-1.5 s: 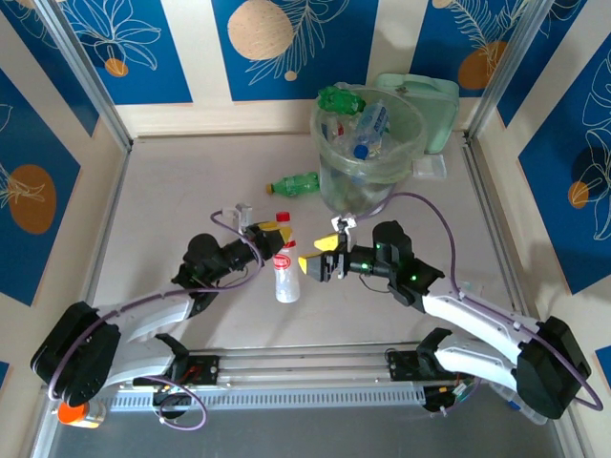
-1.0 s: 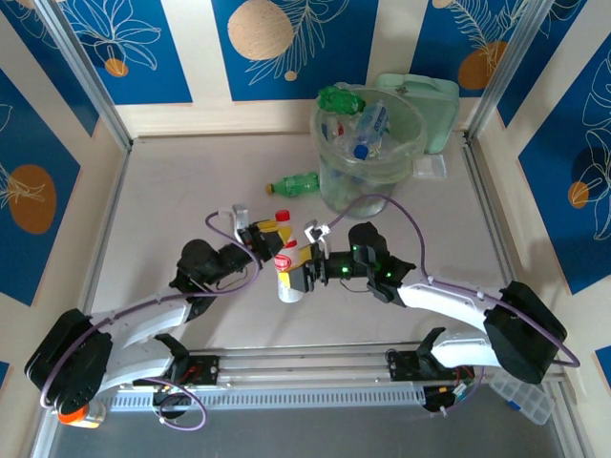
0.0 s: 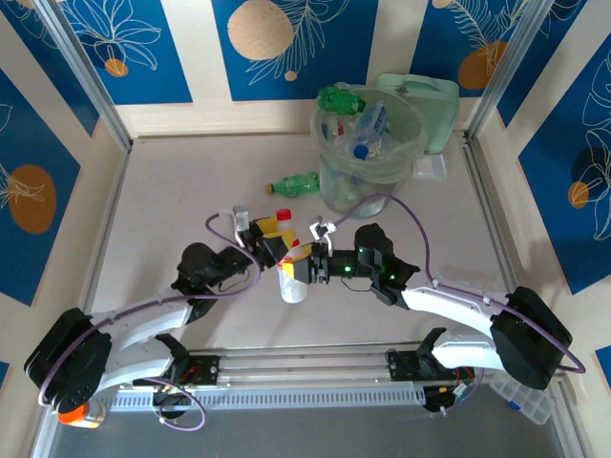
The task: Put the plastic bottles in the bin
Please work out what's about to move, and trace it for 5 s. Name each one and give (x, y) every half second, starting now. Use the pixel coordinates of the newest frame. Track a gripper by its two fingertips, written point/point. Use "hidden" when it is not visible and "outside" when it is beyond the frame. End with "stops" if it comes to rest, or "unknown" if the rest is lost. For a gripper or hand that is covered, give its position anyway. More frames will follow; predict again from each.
white bottle with red cap: (290, 259) (328, 212) (366, 164) (395, 127) (392, 126) (388, 125) (386, 127) (386, 128) (386, 132) stops
clear bottle with blue cap: (370, 128) (370, 128) (370, 128) (370, 128) (370, 127) (370, 127) (366, 121) (363, 116) (357, 119) stops
robot's left gripper: (285, 222)/(292, 232) (230, 222)/(250, 222) (219, 232)/(243, 228) (218, 235)/(242, 231) (221, 237)/(245, 233) (221, 237)/(245, 233) (216, 235)/(240, 230) (214, 236)/(238, 230) (213, 235)/(238, 230) (209, 236)/(234, 230) (202, 237)/(228, 229)
robot's right gripper: (285, 264)/(289, 256) (292, 257)/(299, 250) (315, 202)/(327, 195) (394, 126)/(407, 128) (398, 130)/(408, 136) (386, 124)/(396, 133) (379, 123)/(390, 131) (377, 123)/(397, 135) (383, 118)/(405, 131) (390, 122)/(407, 130) (389, 121)/(412, 131)

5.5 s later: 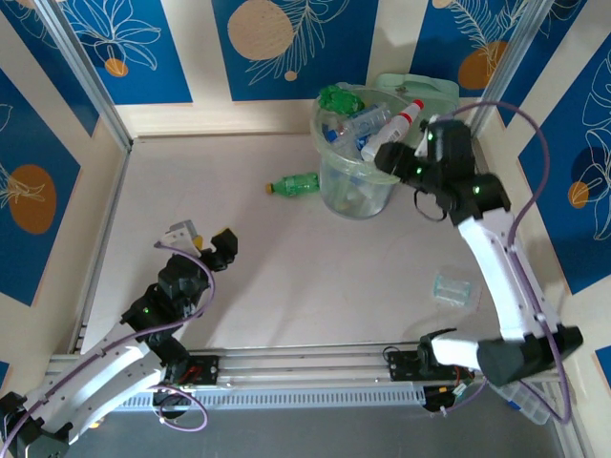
green bottle with yellow cap: (295, 185) (295, 185) (295, 185) (295, 185) (295, 185) (295, 185) (297, 183) (283, 202) (276, 224) (285, 236) (300, 243)
robot's left gripper: (202, 237)/(227, 229) (215, 231)/(245, 223) (232, 207)/(255, 185) (265, 193)/(278, 168) (276, 198)/(286, 172) (283, 198)/(291, 175) (286, 194)/(292, 177) (272, 210)/(281, 196) (259, 225)/(272, 216) (280, 233)/(291, 235) (300, 232)/(306, 240)
robot's right gripper: (383, 155)/(407, 165) (337, 233)/(359, 234) (341, 243)/(358, 245) (337, 241)/(353, 241) (332, 243)/(349, 241) (330, 244)/(347, 242) (331, 244)/(347, 242) (333, 242)/(349, 240) (329, 246)/(346, 242) (310, 255)/(332, 241) (308, 251)/(320, 241)

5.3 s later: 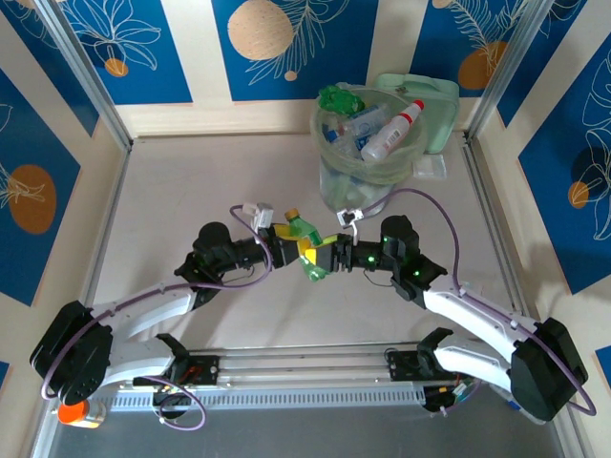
green bottle with yellow cap: (308, 246) (308, 245) (312, 240) (357, 160) (376, 114) (358, 121) (358, 129) (364, 131) stops
robot's left gripper: (301, 233)/(307, 241) (283, 223)/(298, 241) (225, 227)/(252, 231) (220, 232)/(248, 232) (221, 232)/(249, 233) (220, 232)/(248, 232) (215, 232)/(244, 231) stops
robot's right gripper: (307, 251)/(313, 245) (307, 250)/(312, 245) (310, 247)/(320, 239) (374, 138)/(391, 138) (371, 118)/(386, 124) (353, 118)/(365, 128) (350, 121)/(374, 140) (368, 113)/(394, 131) (367, 120)/(389, 130) (368, 120)/(389, 129) (376, 121)/(398, 131)

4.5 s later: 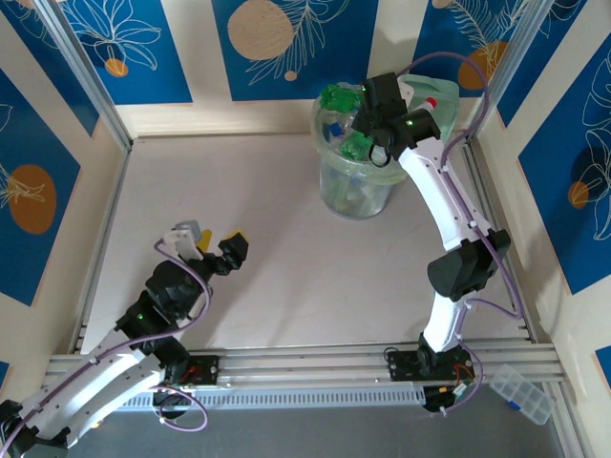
robot's left gripper: (212, 232)/(241, 230) (214, 232)/(244, 231) (215, 232)/(245, 231) (224, 231)/(254, 237) (218, 224)/(253, 241) (192, 219)/(227, 227) (183, 222)/(216, 226) (188, 214)/(220, 219) stops
robot's right gripper: (368, 120)/(389, 129) (377, 122)/(398, 131) (383, 128)/(400, 136) (371, 141)/(409, 147) (357, 220)/(389, 205) (385, 217)/(418, 214) (396, 217)/(427, 220) (383, 212)/(413, 209) stops

